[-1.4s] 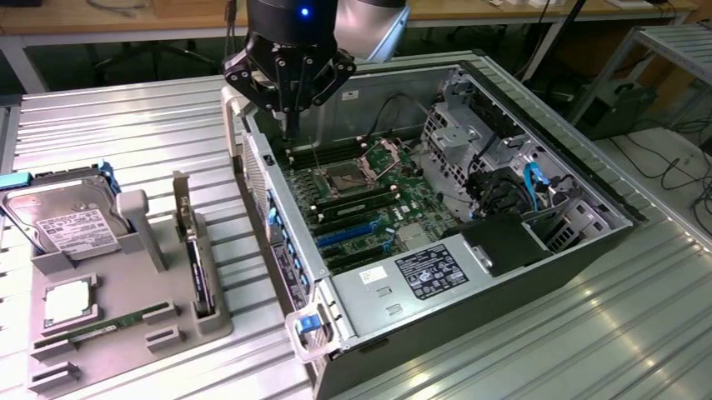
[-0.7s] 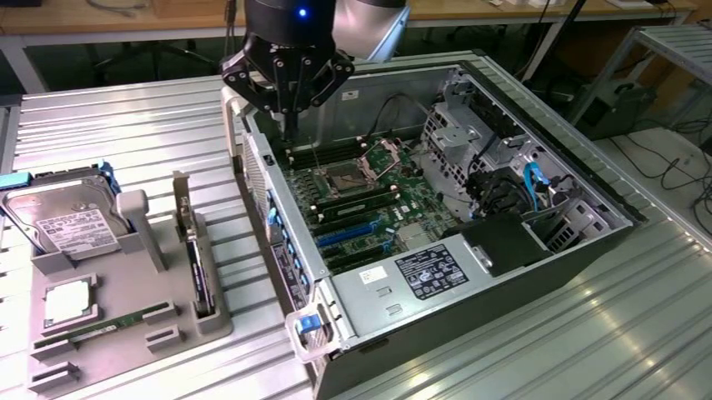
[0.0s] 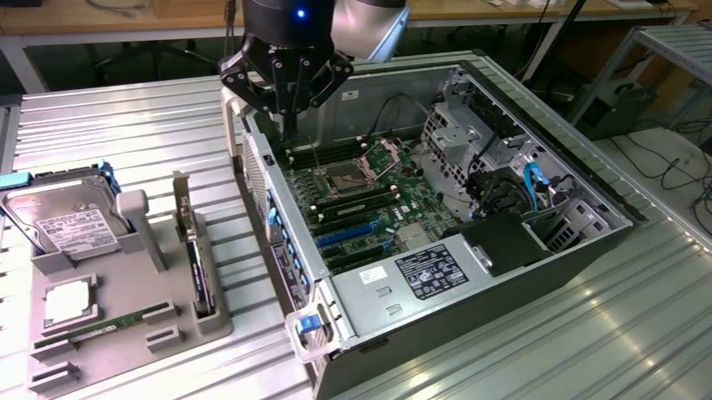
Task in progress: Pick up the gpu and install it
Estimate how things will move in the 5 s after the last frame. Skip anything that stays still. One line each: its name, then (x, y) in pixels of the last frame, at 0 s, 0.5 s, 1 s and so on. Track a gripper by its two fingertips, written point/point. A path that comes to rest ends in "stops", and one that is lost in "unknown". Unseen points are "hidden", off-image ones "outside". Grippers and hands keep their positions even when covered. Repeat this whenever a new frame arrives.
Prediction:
gripper: (289, 135)/(288, 135) (288, 136)/(288, 136) (288, 138)/(287, 138) (286, 140)/(286, 140) (284, 143)/(283, 143) (281, 145)/(281, 145) (278, 148)/(278, 148) (276, 150)/(275, 150) (274, 152)/(273, 152) (271, 154)/(270, 155) (268, 157)/(268, 157)

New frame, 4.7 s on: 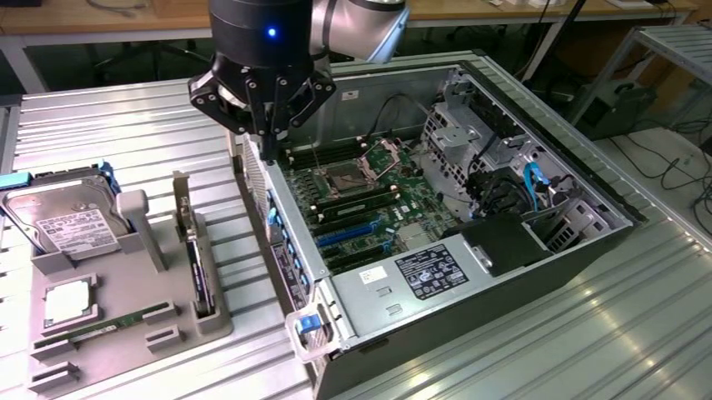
gripper: (270, 155)/(269, 155) (267, 158)/(267, 158) (264, 160)/(263, 161) (261, 163)/(260, 163) (258, 166)/(257, 166) (254, 169)/(254, 169) (251, 172)/(250, 172) (248, 174)/(247, 174) (245, 176)/(245, 176) (243, 178)/(242, 178) (240, 181)/(239, 181)

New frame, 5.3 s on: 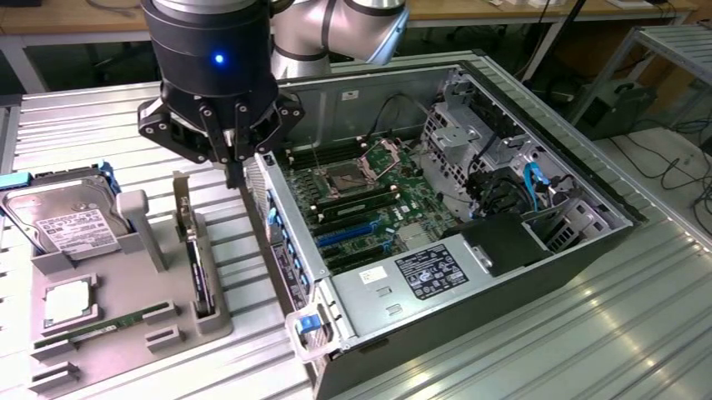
gripper: (238, 182)/(237, 182) (236, 184)/(235, 184) (233, 186)/(233, 186) (231, 188)/(230, 188) (228, 189)/(227, 190) (226, 191)/(225, 191) (223, 194)/(222, 194) (220, 196)/(220, 196) (218, 199)/(218, 199) (216, 201)/(216, 201) (214, 204)/(214, 204)

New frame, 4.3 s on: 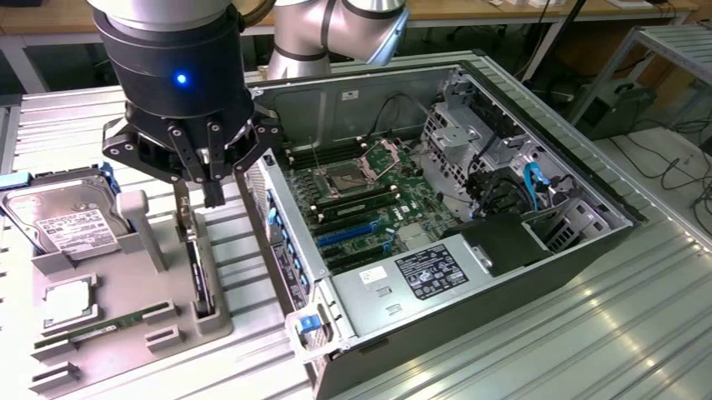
gripper: (217, 200)/(217, 200) (215, 203)/(214, 203) (213, 205)/(212, 205) (211, 208)/(210, 208) (208, 210)/(207, 210) (202, 208)/(201, 208) (193, 196)/(192, 196) (183, 190)/(182, 190) (177, 190)/(176, 190) stops

